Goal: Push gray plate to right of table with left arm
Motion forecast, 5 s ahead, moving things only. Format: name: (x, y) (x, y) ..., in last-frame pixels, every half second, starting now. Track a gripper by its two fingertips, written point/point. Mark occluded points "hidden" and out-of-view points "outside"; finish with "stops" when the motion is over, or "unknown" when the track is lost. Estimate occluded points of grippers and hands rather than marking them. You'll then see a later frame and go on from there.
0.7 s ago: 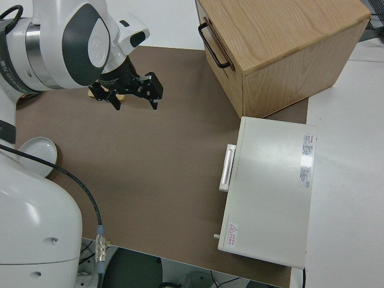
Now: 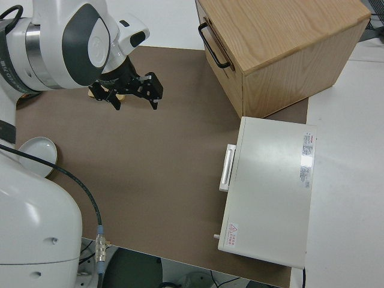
gray plate: (37, 158) (37, 158) (37, 158) (37, 158) (37, 158) (37, 158) (37, 158) (38, 158) (45, 157) (52, 155) (67, 158)
left black gripper: outside outside outside outside (8, 160)/(1, 175) (15, 161)/(6, 175) (23, 161)/(12, 174) (21, 161)/(19, 165) (29, 159)/(26, 164) (36, 158)/(33, 162) (50, 161)/(48, 165)

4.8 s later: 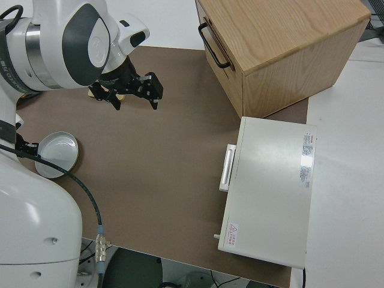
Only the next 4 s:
gray plate: (56, 155) (82, 163) (108, 171) (131, 178) (140, 181) (144, 182) stops
left black gripper: (40, 157)/(38, 161) (65, 167)/(63, 171) (90, 176)/(88, 180) (112, 185)/(110, 188) (123, 190)/(118, 194) (127, 187)/(111, 194) (110, 173)/(84, 182) (68, 150)/(43, 158) (26, 127)/(2, 134)

